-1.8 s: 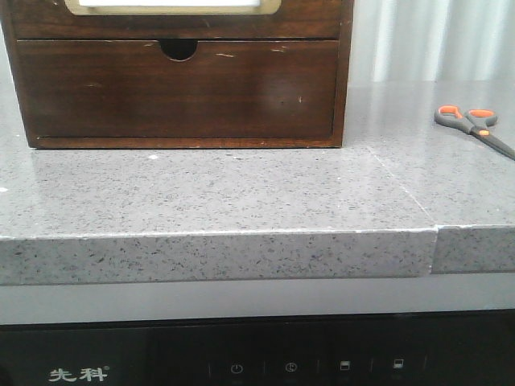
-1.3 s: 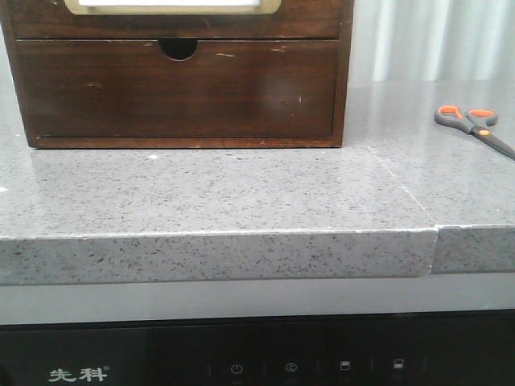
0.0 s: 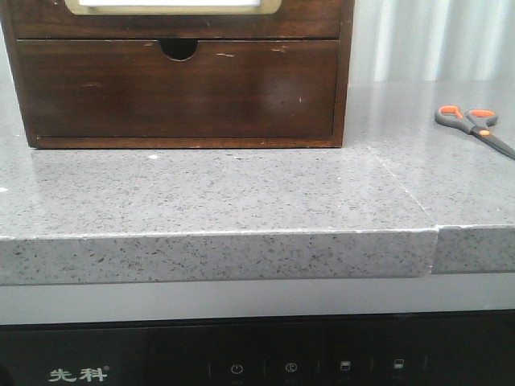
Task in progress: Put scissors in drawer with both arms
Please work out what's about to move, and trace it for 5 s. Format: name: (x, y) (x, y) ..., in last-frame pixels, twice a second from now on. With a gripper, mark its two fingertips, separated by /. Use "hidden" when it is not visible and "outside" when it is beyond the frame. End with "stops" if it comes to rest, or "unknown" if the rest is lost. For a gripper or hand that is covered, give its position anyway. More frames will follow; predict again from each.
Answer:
wooden drawer with white handle: (175, 11) (175, 11) (175, 11) (175, 11) (175, 11) (175, 11) (175, 11) (175, 11) (176, 14) (177, 19) (178, 24)
left gripper: outside outside outside outside (74, 45)/(71, 43) (93, 39)/(89, 36) (103, 27)/(100, 25) (110, 19)/(106, 16) (100, 18)/(96, 16) outside outside

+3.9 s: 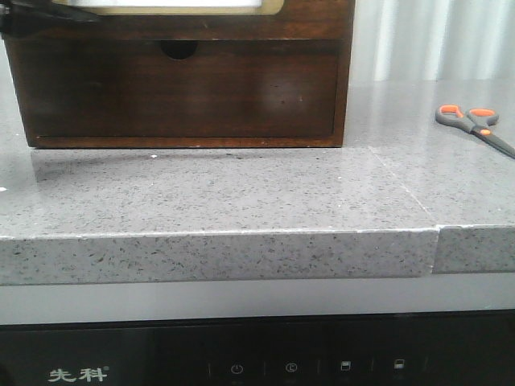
wooden drawer with white handle: (176, 13) (177, 18) (178, 23) (179, 27) stops

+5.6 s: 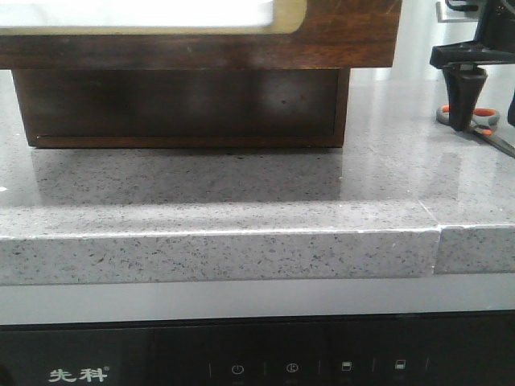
grey and orange scissors: (476, 129) (474, 128) (473, 113) hidden hidden hidden hidden hidden hidden hidden hidden
right gripper: (459, 130)/(513, 125) (476, 137)/(505, 134) (488, 127)/(502, 126) outside outside outside outside outside outside outside outside

